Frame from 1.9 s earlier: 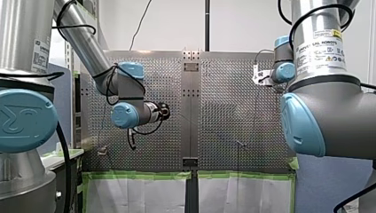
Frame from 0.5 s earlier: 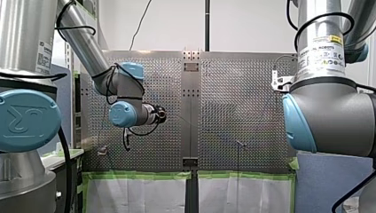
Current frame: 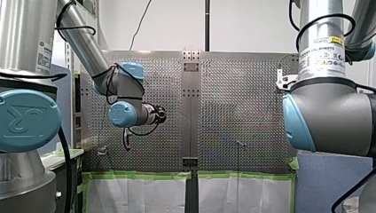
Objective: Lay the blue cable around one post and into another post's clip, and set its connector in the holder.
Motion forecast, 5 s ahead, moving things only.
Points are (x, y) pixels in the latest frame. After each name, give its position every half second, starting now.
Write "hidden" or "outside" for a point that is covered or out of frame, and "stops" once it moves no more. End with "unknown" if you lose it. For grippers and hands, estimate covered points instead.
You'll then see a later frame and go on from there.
robot's right gripper: (286, 87) (285, 90) (283, 91) stops

